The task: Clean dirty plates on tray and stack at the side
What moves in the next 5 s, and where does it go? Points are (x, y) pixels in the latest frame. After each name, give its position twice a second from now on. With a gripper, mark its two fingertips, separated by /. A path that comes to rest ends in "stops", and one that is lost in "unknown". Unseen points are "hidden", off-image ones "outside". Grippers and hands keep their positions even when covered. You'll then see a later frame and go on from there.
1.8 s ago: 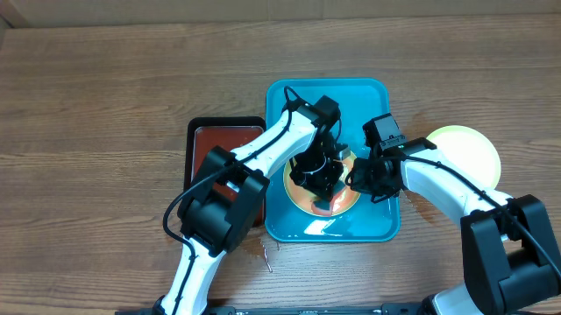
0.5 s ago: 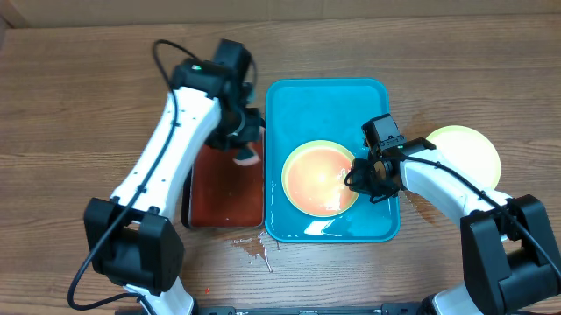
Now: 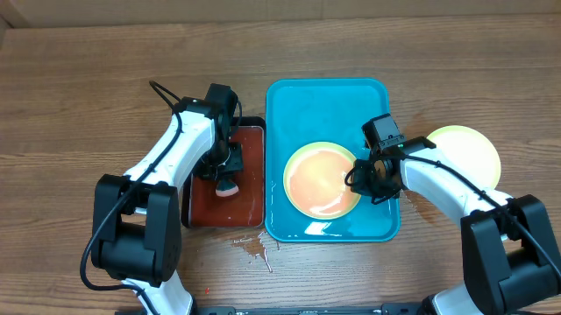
yellow plate: (323, 180) (316, 146) (251, 148) (246, 147) (242, 145) (242, 144) (243, 144) (244, 144) (244, 144) (246, 144) (257, 139)
left gripper: (220, 179)/(231, 179) (193, 145)/(216, 140) (174, 98)/(185, 88) stops
right gripper: (345, 182)/(352, 186) (343, 159)/(351, 157) (277, 156)/(284, 161) (254, 151)/(262, 155) (245, 145)/(251, 141) (245, 145)/(251, 137) (245, 146)/(251, 138) (245, 146)/(251, 138) (245, 146)/(251, 138) (247, 145)/(254, 138) (261, 142)/(269, 139)

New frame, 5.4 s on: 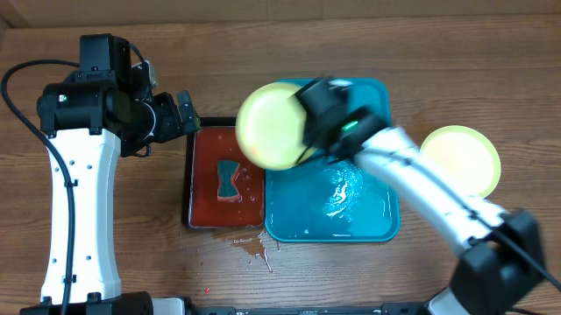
yellow plate: (277, 125) (457, 101) (461, 158) (460, 163) stops
right gripper: (300, 142)/(307, 147) (483, 123)/(488, 130) (472, 162)/(481, 177) (419, 163)/(431, 178) (384, 170)/(402, 174) (416, 167)/(464, 162) (411, 178)/(459, 173) (407, 174)/(453, 168) (402, 178)/(448, 173) stops

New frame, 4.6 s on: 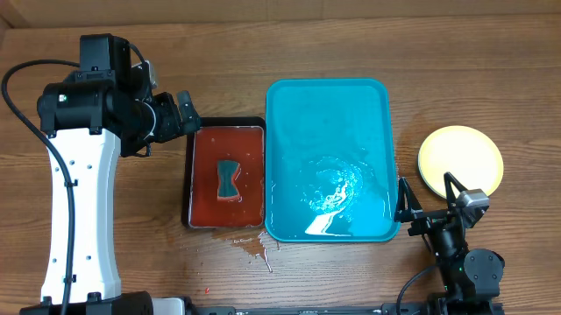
left gripper: (174, 101)/(185, 91) (174, 101)/(185, 91) (174, 101)/(185, 91) (172, 100)/(197, 95) (129, 111)/(198, 109) (135, 148)/(206, 148) (151, 165)/(210, 168) (164, 179)/(214, 184) stops

